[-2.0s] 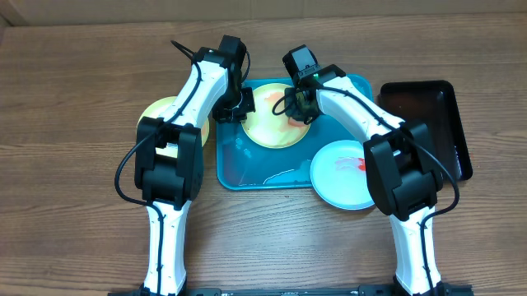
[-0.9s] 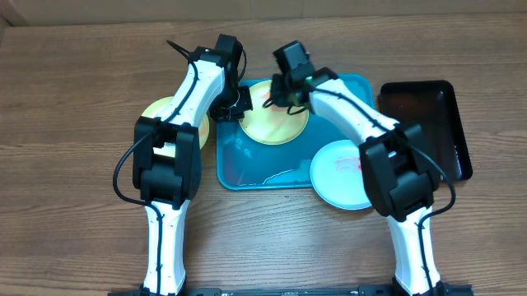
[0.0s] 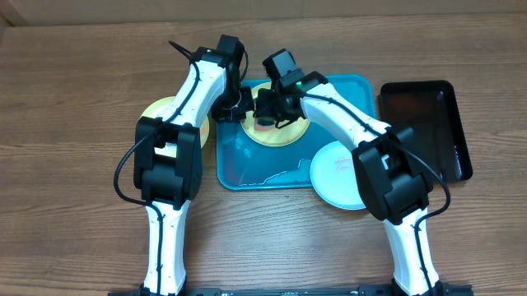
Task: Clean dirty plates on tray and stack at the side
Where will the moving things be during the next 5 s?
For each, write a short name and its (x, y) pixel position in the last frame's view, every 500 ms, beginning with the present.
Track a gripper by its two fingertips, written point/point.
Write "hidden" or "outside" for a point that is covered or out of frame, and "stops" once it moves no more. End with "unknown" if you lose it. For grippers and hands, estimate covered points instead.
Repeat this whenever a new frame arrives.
pink and dark sponge: (265, 122) (297, 118) (269, 127) (268, 126) (267, 125) (279, 114) (277, 118) (276, 120) (283, 120) (290, 120) (293, 116)
robot's right gripper: (266, 111)/(266, 111) (299, 112)/(299, 112) (270, 116)/(270, 116) (298, 104)/(298, 104) (286, 117)/(286, 117) (282, 105)/(282, 105) (290, 105)/(290, 106) (274, 113)/(274, 113) (274, 131)/(274, 131) (290, 120)/(290, 120) (305, 102)/(305, 102)

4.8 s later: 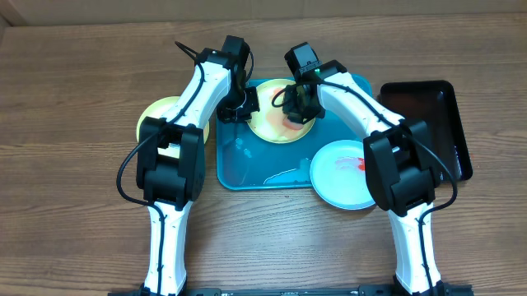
yellow plate: (281, 111) (278, 111) (276, 112) (276, 115) (277, 115) (279, 114) (280, 114) (280, 114) (269, 106) (256, 101) (249, 100)
pink and dark sponge: (294, 120) (290, 111) (275, 109) (264, 122) (272, 121) (287, 107) (295, 99) (333, 78) (356, 73) (351, 92) (346, 103)
robot's left gripper: (247, 121)/(247, 121) (247, 122)/(247, 122) (243, 123)/(243, 122) (242, 123)/(242, 123) (244, 123)/(244, 123) (245, 123)/(246, 123) (246, 122)/(246, 122) (246, 118)/(246, 118) (240, 115)/(240, 115) (213, 90)/(214, 90) (217, 91)/(218, 91)
robot's right gripper: (299, 111)/(299, 111) (297, 100)/(297, 100) (275, 102)/(275, 102) (259, 124)/(259, 124) (277, 130)/(277, 130) (292, 104)/(292, 104) (296, 99)/(296, 99) (339, 62)/(339, 62) (356, 72)/(358, 73) (358, 72)/(363, 73) (358, 71)/(366, 74)

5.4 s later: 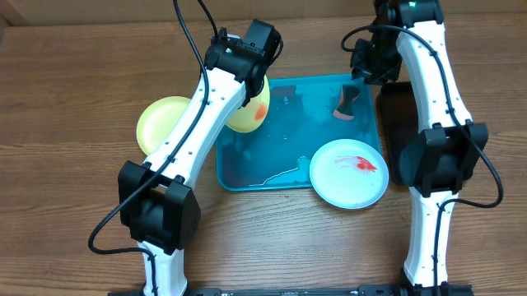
yellow plate: (244, 98) (235, 93) (233, 92) (231, 86) (231, 79) (233, 76) (232, 74) (232, 94) (208, 99) (154, 98) (157, 118)
pink and dark sponge: (346, 103) (346, 103) (346, 106) (348, 99) (351, 83) stops
robot's left gripper: (210, 88)/(210, 88) (202, 83)/(202, 83) (204, 83)/(204, 83) (205, 78)/(205, 78) (210, 79)/(210, 79) (217, 74)/(217, 74) (213, 68)/(213, 68) (212, 89)/(212, 89) (174, 100)/(174, 100) (113, 115)/(113, 115) (130, 135)/(130, 135)
robot's right gripper: (354, 80)/(364, 84) (347, 99)/(356, 102) (349, 103)/(350, 103) (351, 95)/(351, 95) (359, 76)/(359, 76) (357, 77)/(357, 77) stops

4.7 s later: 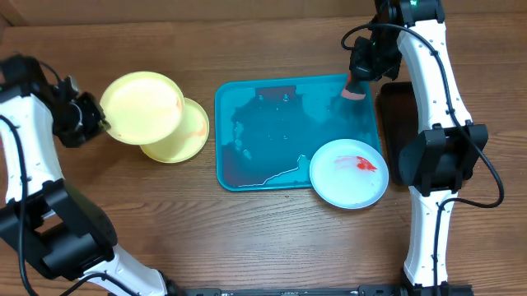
yellow plate: (142, 108) (167, 124) (170, 128) stops
light blue plate: (349, 174) (349, 174) (349, 174) (349, 174) (349, 174) (349, 174) (349, 174) (349, 174) (349, 174) (348, 172) (341, 158)
pink and dark sponge: (353, 86) (353, 86) (353, 86) (354, 87) (354, 88) (354, 86) (385, 85) (418, 87) stops
robot's left gripper: (110, 127)/(110, 127) (137, 139)/(137, 139) (128, 153)/(140, 145) (125, 128)/(146, 119) (246, 104)/(269, 105) (295, 111)/(314, 116) (306, 130)/(324, 135) (311, 136)/(327, 146) (318, 145)/(329, 151) (321, 147)/(326, 151) (325, 147)/(325, 147)
robot's right gripper: (358, 80)/(358, 80) (358, 80)/(358, 80) (358, 80)/(358, 80) (358, 81)/(358, 81) (358, 82)/(358, 82) (358, 79)/(358, 79) (393, 80)/(393, 80) (425, 82)/(425, 82) stops

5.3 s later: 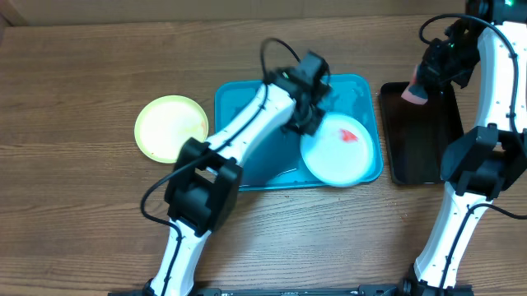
light blue plate: (338, 150) (309, 128) (301, 137) (301, 137) (301, 137) (301, 137) (301, 137) (303, 135) (304, 132) (306, 129) (291, 137)
pink and dark sponge: (416, 89) (385, 87) (355, 89) (357, 90) (357, 90) (358, 91) (358, 91) (356, 92) (353, 92) (351, 93) (316, 104)
robot's left gripper: (307, 128)/(308, 128) (269, 116)/(270, 116) (259, 125)/(264, 125) (256, 122)/(261, 121) (271, 140)/(283, 136) (264, 154)/(273, 148) (271, 159)/(277, 155) (274, 158)/(275, 157) (282, 151)/(282, 151) (270, 123)/(270, 123) (255, 137)/(255, 137)
robot's right gripper: (421, 84)/(421, 84) (371, 83)/(371, 83) (357, 85)/(357, 85) (359, 87)/(360, 87) (360, 86)/(361, 86) (361, 87)/(361, 87) (361, 87)/(361, 87) (361, 87)/(361, 87) (361, 88)/(361, 88) (351, 88)/(351, 88) (312, 96)/(312, 96)

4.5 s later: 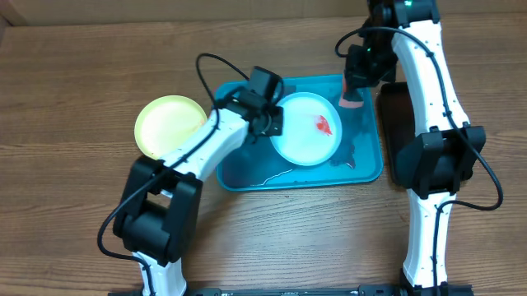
light blue plate: (306, 129) (291, 137) (278, 139) (272, 134) (273, 136) stops
pink and dark sponge: (351, 93) (316, 104) (296, 117) (294, 130) (283, 136) (274, 137) (286, 133) (299, 129) (300, 132) (293, 139) (290, 139)
robot's left gripper: (270, 123)/(270, 123) (255, 137)/(255, 137) (238, 136)/(238, 136) stops
robot's right gripper: (351, 88)/(351, 88) (312, 96)/(312, 96) (298, 118)/(298, 118) (294, 128)/(294, 128) (274, 129)/(274, 129) (293, 132)/(293, 132) (317, 114)/(317, 114) (308, 123)/(308, 123) (302, 121)/(302, 121) (298, 137)/(298, 137) (281, 139)/(281, 139)

